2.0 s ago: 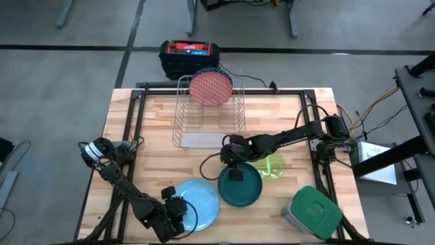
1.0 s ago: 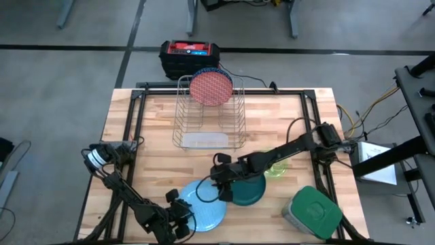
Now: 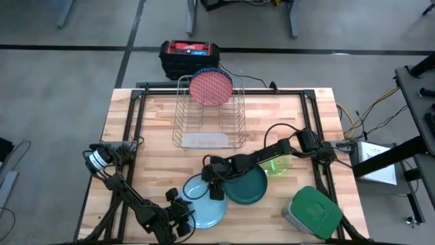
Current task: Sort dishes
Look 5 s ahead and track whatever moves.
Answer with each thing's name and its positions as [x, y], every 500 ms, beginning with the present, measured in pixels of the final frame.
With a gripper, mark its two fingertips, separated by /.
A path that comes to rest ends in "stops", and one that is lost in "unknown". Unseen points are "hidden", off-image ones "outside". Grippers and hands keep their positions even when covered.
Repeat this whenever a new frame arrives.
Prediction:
light blue plate: [203, 203] [202, 203] [197, 200] [197, 198] [197, 199] [197, 199] [196, 199] stops
robot's left gripper: [191, 202]/[193, 208] [191, 200]/[194, 206] [185, 198]/[188, 205] [188, 207]/[190, 214] [189, 209]/[191, 216] [189, 207]/[191, 214] [188, 210]/[190, 217] [189, 216]/[189, 216] [185, 217]/[185, 217] [184, 217]/[184, 217] [185, 213]/[185, 213]
robot's right gripper: [208, 188]/[208, 180] [205, 179]/[205, 179] [209, 178]/[209, 177] [212, 181]/[212, 174] [210, 187]/[210, 178] [209, 188]/[210, 178] [208, 184]/[209, 175] [208, 182]/[209, 174] [209, 178]/[210, 171] [206, 185]/[207, 177] [203, 193]/[202, 187]

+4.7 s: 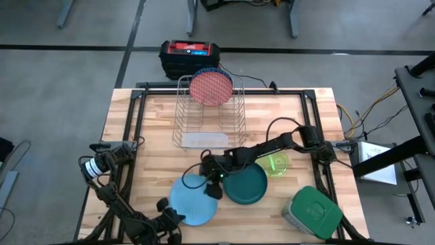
light blue plate: [194, 199] [193, 197] [195, 193] [201, 188] [230, 192] [226, 176] [216, 164] [212, 150] [207, 141] [208, 122] [210, 101]
robot's left gripper: [184, 216]/[184, 216] [187, 213]/[187, 213] [184, 218]/[184, 218] [175, 222]/[175, 222] [174, 223]/[174, 223] [177, 219]/[177, 219] stops
robot's right gripper: [204, 193]/[205, 184] [201, 190]/[201, 188] [203, 184]/[203, 183] [209, 176]/[209, 176] [239, 183]/[239, 182] [232, 171]/[232, 171] [225, 162]/[225, 163] [224, 159]/[224, 159] [221, 146]/[220, 146] [226, 82]/[226, 81] [228, 70]/[228, 70]

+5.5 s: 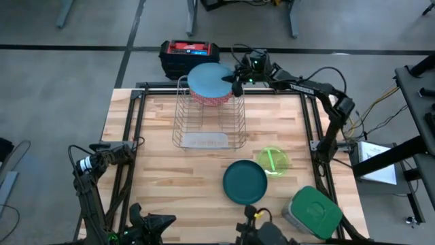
light blue plate: [211, 80] [212, 80] [212, 82] [212, 89] [212, 93] stops
robot's left gripper: [176, 217]/[176, 217] [176, 217]/[176, 217] [176, 217]/[176, 217] [176, 217]/[176, 217] [176, 217]/[176, 217] [176, 217]/[176, 217] [188, 191]/[188, 191] [194, 163]/[194, 163] [210, 174]/[210, 174] [212, 170]/[212, 170] [207, 161]/[207, 161]
robot's right gripper: [223, 78]/[223, 77] [223, 77]/[223, 76] [224, 78]/[224, 78] [224, 86]/[224, 85] [224, 90]/[224, 88] [225, 89]/[226, 86] [239, 91]/[241, 87] [249, 113]/[249, 110] [255, 145]/[254, 142] [253, 164]/[252, 159] [249, 163]/[249, 158]

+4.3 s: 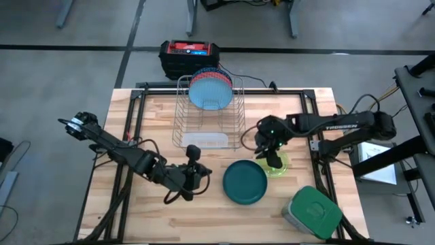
dark teal plate: [245, 182] [245, 182] [245, 182] [245, 182] [245, 182] [248, 183] [251, 181] [249, 154] [238, 108] [226, 86] [211, 88]
robot's left gripper: [212, 171]/[212, 171] [208, 162]/[208, 162] [205, 156]/[205, 156] [204, 156]/[204, 156] [204, 156]/[204, 156] [204, 156]/[204, 156] [204, 154]/[204, 154] [201, 148]/[201, 148] [197, 146]/[197, 146] [182, 138]/[182, 138] [176, 134]/[176, 134]
robot's right gripper: [256, 158]/[255, 154] [249, 162]/[249, 157] [248, 162]/[248, 158] [249, 163]/[249, 159] [250, 164]/[250, 161] [252, 162]/[252, 162] [251, 159]/[251, 159] [256, 135]/[256, 134] [257, 91]/[257, 91] [248, 75]/[248, 75] [230, 75]/[230, 75]

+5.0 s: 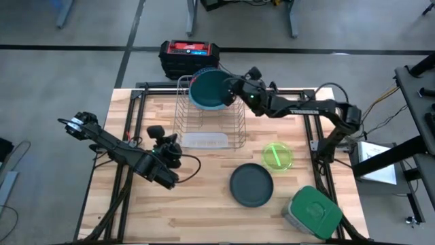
dark teal plate: [211, 88] [211, 90] [210, 92] [209, 93] [208, 94] [209, 95] [210, 96] [209, 97] [208, 101] stops
robot's left gripper: [176, 134]/[176, 134] [176, 133]/[176, 133] [176, 132]/[176, 132] [176, 132]/[176, 132] [176, 132]/[176, 132] [176, 131]/[176, 131] [178, 128]/[178, 128] [181, 125]/[181, 125] stops
robot's right gripper: [230, 75]/[230, 75] [228, 76]/[228, 76] [227, 80]/[227, 80] [225, 83]/[225, 83] [222, 82]/[222, 82] [223, 82]/[223, 81] [222, 80]/[222, 80] [220, 83]/[220, 83] [220, 89]/[220, 89] [220, 92]/[221, 92] [220, 94]/[223, 90]

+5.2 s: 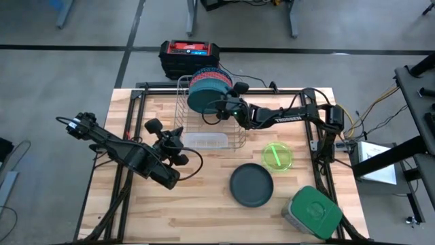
dark teal plate: [207, 102] [210, 105] [213, 107] [215, 104] [216, 104] [215, 103] [212, 110] stops
robot's right gripper: [222, 93]/[226, 87] [225, 97]/[231, 89] [227, 99]/[234, 87] [219, 93]/[227, 80] [219, 92]/[226, 78] [215, 91]/[222, 78] [210, 90]/[215, 77] [222, 97]/[224, 83] [228, 119]/[229, 104] [218, 117]/[220, 104] [216, 113]/[217, 106]

